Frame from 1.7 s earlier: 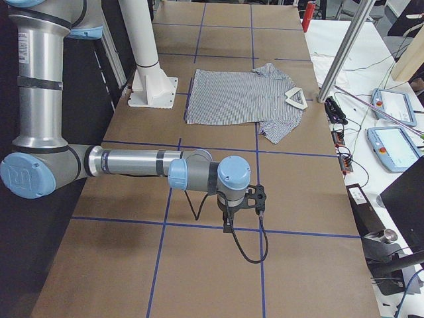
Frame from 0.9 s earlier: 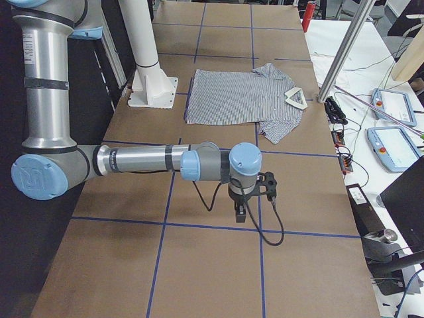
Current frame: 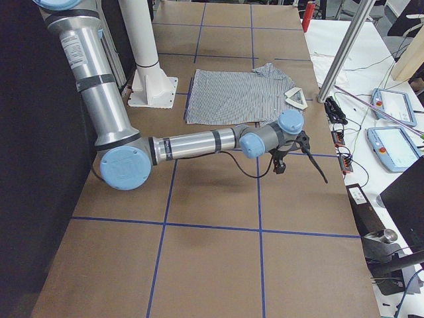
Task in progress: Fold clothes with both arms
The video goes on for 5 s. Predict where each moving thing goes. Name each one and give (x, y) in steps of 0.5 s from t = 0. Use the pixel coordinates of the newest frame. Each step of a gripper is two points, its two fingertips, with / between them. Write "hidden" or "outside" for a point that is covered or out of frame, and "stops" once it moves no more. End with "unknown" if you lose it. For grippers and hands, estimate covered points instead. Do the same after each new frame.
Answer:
robot's right gripper: (272, 149)/(276, 167) (270, 130)/(273, 145) (271, 132)/(274, 146) (273, 134)/(276, 147) (273, 137)/(275, 147) (274, 140)/(275, 144) (277, 131)/(277, 131) (270, 110)/(271, 111) (272, 103)/(272, 104) (279, 104)/(279, 104) (279, 100)/(280, 106)

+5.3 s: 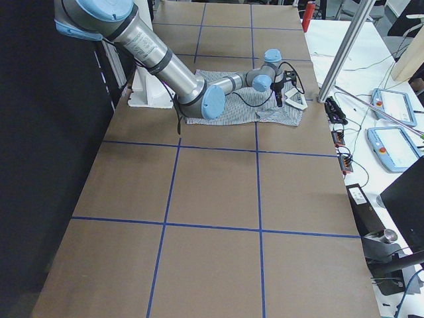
robot's left gripper: outside (259, 10)/(259, 15) (260, 44)/(264, 49) (265, 56)/(270, 62) (266, 61)/(271, 68) (267, 63)/(271, 69) (268, 64)/(272, 69) (270, 67)/(271, 68) (272, 64)/(272, 64) (269, 72)/(270, 72) (274, 81)/(274, 81)
robot's right gripper: (277, 95)/(279, 106) (260, 95)/(262, 106) (244, 101)/(249, 112) (240, 100)/(244, 112) (239, 98)/(243, 111) (239, 98)/(243, 110) (239, 98)/(243, 111) stops

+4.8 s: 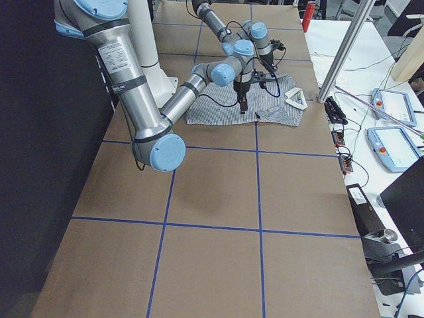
robot's left gripper: (273, 79)/(273, 79) (274, 83)/(275, 84) (269, 79)/(274, 84) (254, 61)/(257, 67) (245, 51)/(247, 57) (243, 52)/(245, 58) (243, 52)/(245, 59) (243, 52)/(245, 59) (243, 52)/(245, 59) (242, 53)/(244, 59) (219, 60)/(222, 66)
robot's right gripper: (239, 101)/(242, 114) (239, 102)/(242, 114) (239, 103)/(242, 115) (227, 98)/(226, 110) (205, 104)/(201, 115) (198, 113)/(194, 124) (193, 115)/(190, 126) (191, 116)/(188, 126) (189, 120)/(188, 123) (189, 119)/(189, 119) (191, 110)/(191, 110)

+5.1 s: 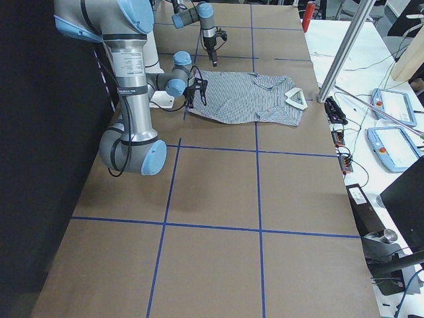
striped polo shirt: (245, 98) (245, 98) (245, 98) (245, 98) (245, 98) (245, 97) (242, 96) (232, 95) (227, 94) (236, 96) (241, 96)
robot's left gripper: (211, 62)/(215, 68) (195, 67)/(199, 74) (194, 68)/(198, 75) (196, 69)/(199, 75) (197, 71)/(198, 74) (197, 72)/(197, 72) (196, 68)/(196, 68) (183, 59)/(183, 59) (177, 57)/(177, 57) (198, 54)/(198, 55) (219, 54)/(219, 55)
robot's right gripper: (192, 108)/(192, 108) (193, 105)/(193, 105) (194, 105)/(193, 105) (194, 105)/(194, 105) (195, 105)/(195, 106) (194, 105)/(194, 105) (190, 105)/(190, 105) (176, 101)/(176, 102) (176, 99)/(176, 99) (204, 103)/(204, 103) (231, 105)/(231, 105)

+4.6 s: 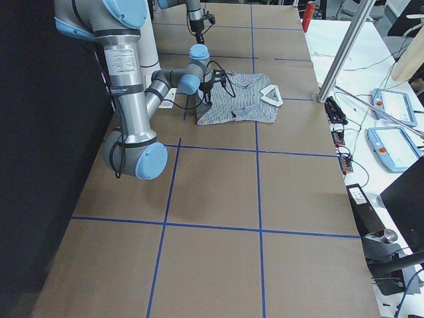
striped polo shirt: (237, 96) (241, 96) (245, 96) (249, 96) (250, 96) stops
robot's left gripper: (201, 54)/(201, 54) (221, 55)/(221, 55) (241, 59)/(241, 59) (251, 60)/(251, 60) (259, 62)/(259, 62) (263, 61)/(263, 61) (263, 62)/(263, 62) (262, 63)/(263, 63) (260, 63)/(263, 65) (257, 59)/(262, 65) (255, 58)/(261, 63)
robot's right gripper: (208, 103)/(208, 103) (234, 104)/(234, 105) (252, 107)/(252, 107) (267, 115)/(267, 116) (273, 112)/(273, 113) (274, 112)/(275, 113) (275, 113)/(275, 113) (275, 110)/(275, 111) (272, 108)/(273, 114) (259, 104)/(260, 117) (235, 108)/(234, 122)

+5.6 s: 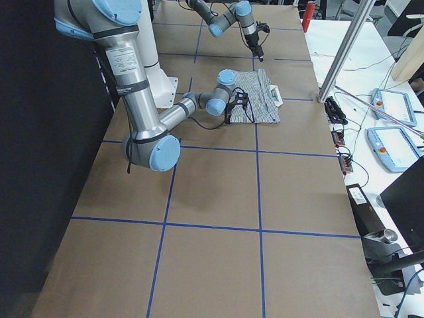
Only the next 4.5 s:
striped polo shirt: (253, 97) (253, 97) (253, 97) (252, 97) (242, 100) (226, 106) (210, 112) (201, 115) stops
robot's left gripper: (255, 58)/(261, 63) (255, 58)/(261, 63) (255, 58)/(261, 63) (255, 58)/(261, 63) (254, 58)/(260, 63) (253, 57)/(258, 62) (248, 59)/(253, 63) (228, 67)/(234, 72) (207, 77)/(213, 83) (202, 80)/(208, 86)
robot's right gripper: (229, 112)/(228, 124) (231, 116)/(230, 125) (231, 120)/(231, 122) (230, 120)/(230, 120) (210, 122)/(210, 122) (173, 122)/(173, 122) (157, 111)/(157, 116) (178, 95)/(176, 110) (189, 89)/(187, 104) (190, 88)/(188, 104)

